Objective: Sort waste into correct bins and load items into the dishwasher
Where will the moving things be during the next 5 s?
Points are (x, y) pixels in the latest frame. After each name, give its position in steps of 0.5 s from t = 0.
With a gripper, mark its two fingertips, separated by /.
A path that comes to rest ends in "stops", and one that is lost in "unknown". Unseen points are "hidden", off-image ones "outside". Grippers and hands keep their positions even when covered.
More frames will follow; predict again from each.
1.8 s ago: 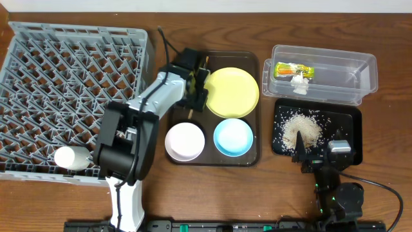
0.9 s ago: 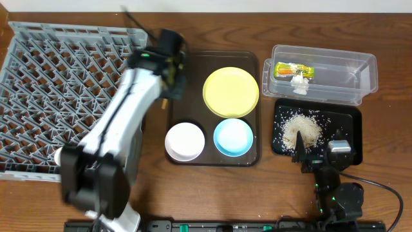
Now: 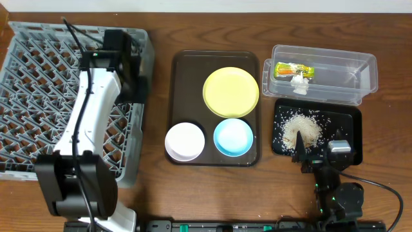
yellow plate: (230, 92) (230, 92) (217, 89) (199, 84) (138, 65) (89, 55) (78, 63) (76, 59) (71, 59) (59, 62) (66, 66)
light blue bowl: (233, 137) (233, 137) (233, 141) (232, 145) stops
robot's left gripper: (140, 96)/(153, 98) (200, 81)/(213, 87) (204, 98)/(212, 99) (188, 89)/(188, 90) (108, 56)/(108, 57) (65, 50)/(66, 51) (55, 50)/(56, 51) (59, 48)/(60, 49) (49, 47)/(49, 48) (39, 40)/(40, 40) (48, 52)/(50, 53)

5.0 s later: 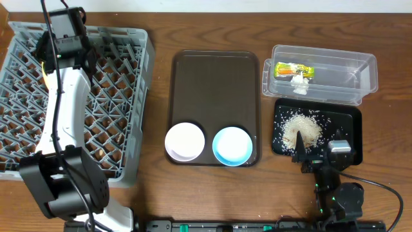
light blue bowl: (232, 146) (232, 146) (232, 146) (232, 146) (232, 146) (233, 142) (235, 136) (140, 57) (91, 50) (101, 57) (120, 66)
robot's left gripper: (48, 52)/(50, 53) (51, 56)/(84, 65) (146, 94)/(174, 102) (172, 131)/(191, 131) (208, 139)/(223, 144) (216, 142)/(228, 147) (220, 132)/(221, 133) (121, 60)/(121, 61) (82, 46)/(83, 47) (93, 53)/(93, 54) (106, 48)/(121, 63)

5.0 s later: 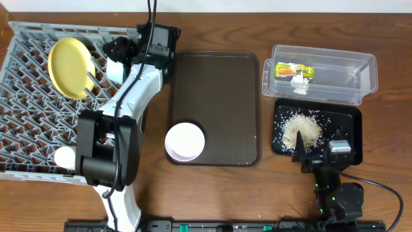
light blue bowl: (120, 66) (126, 74) (126, 74) (126, 74) hidden hidden (126, 74) stops
pale pink bowl: (185, 142) (185, 142) (185, 142) (192, 142) (136, 109) (88, 84) (84, 89) (93, 101) (108, 113) (112, 115) hidden
robot's left gripper: (106, 48)/(121, 63) (146, 85)/(166, 97) (167, 134)/(184, 136) (181, 147)/(182, 147) (160, 117)/(161, 117) (82, 92)/(83, 92) (76, 105)/(77, 105) (89, 109)/(89, 109) (110, 113)/(116, 116) (143, 112)/(169, 119) (140, 118)/(174, 130)

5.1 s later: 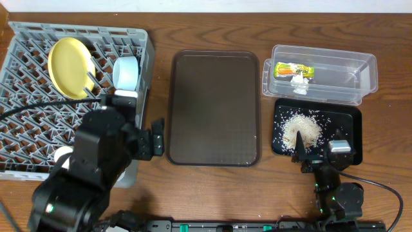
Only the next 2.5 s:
robot's left gripper: (135, 121)/(170, 133) (110, 92)/(152, 99) (121, 116)/(158, 125) (130, 126)/(164, 135) (136, 130)/(167, 140) (137, 131)/(168, 141)

